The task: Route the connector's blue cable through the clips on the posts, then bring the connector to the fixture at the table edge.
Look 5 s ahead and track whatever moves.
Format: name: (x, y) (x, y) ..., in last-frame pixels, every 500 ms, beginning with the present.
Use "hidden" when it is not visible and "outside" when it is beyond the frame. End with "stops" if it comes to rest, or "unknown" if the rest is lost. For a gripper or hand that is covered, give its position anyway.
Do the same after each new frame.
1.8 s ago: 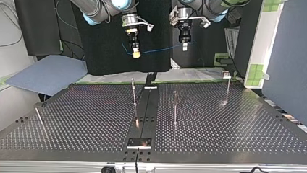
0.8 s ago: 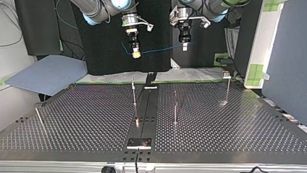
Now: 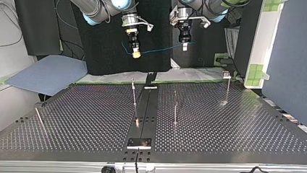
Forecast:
robot's right gripper: (137, 55) (137, 55) (137, 55) (137, 55) (137, 55) (137, 55) (137, 55) (137, 55) (137, 55) (137, 55) (144, 48)

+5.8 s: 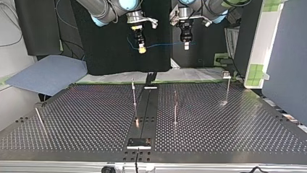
blue cable with connector: (158, 45) (158, 54) (158, 62) (158, 71) (159, 78) (159, 84) (156, 88) (153, 90) (150, 90) (149, 91) (148, 93)
robot's left gripper: (187, 49) (188, 52) (193, 58) (196, 72) (200, 84) (206, 93) (201, 97) (200, 100) (196, 104) (198, 108) (198, 110)
robot's right gripper: (143, 50) (142, 57) (136, 63) (128, 74) (124, 81) (122, 85) (118, 89) (116, 90) (112, 92) (107, 94) (103, 97)

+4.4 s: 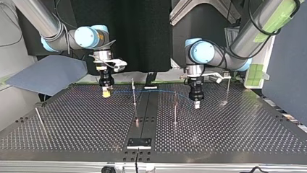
blue cable with connector: (150, 91) (148, 93) (146, 96) (145, 97) (145, 96) (146, 96) (145, 95) (143, 94) stops
robot's left gripper: (197, 107) (199, 110) (195, 114) (198, 118) (195, 118) (198, 114) (195, 106) (192, 99) (188, 87) (185, 69) (179, 74)
robot's right gripper: (109, 93) (104, 97) (100, 98) (98, 100) (98, 100) (99, 99) (101, 98) stops

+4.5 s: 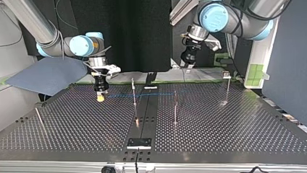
robot's left gripper: (185, 69) (179, 74) (166, 80) (166, 78) (180, 84) (184, 89) (183, 88) (183, 88) (182, 88) (169, 86) (161, 91)

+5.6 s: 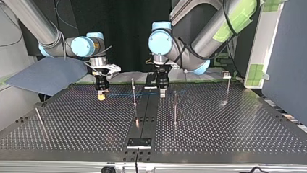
blue cable with connector: (142, 94) (142, 94) (142, 94) (143, 93) (143, 92) (143, 91) (142, 84) (145, 76) (145, 73) (144, 74) (143, 75)
robot's left gripper: (163, 94) (163, 98) (163, 101) (165, 101) (162, 102) (162, 97) (159, 90) (158, 81) (156, 79) (153, 75) (152, 76)
robot's right gripper: (104, 96) (104, 96) (105, 96) (105, 96) (105, 95) (106, 94) (105, 87) (107, 81) (108, 76) (107, 77) (104, 77)

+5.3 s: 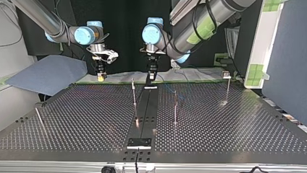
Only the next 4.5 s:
blue cable with connector: (143, 76) (142, 76) (141, 77) (140, 79) (140, 80) (140, 80) (140, 81) (139, 81) (140, 79) (141, 76)
robot's left gripper: (152, 78) (150, 79) (150, 80) (148, 83) (149, 86) (148, 85) (148, 86) (148, 91) (146, 86) (148, 81)
robot's right gripper: (103, 78) (102, 78) (101, 80) (99, 81) (98, 82) (98, 82) (98, 83) (97, 83) (98, 82) (99, 82)

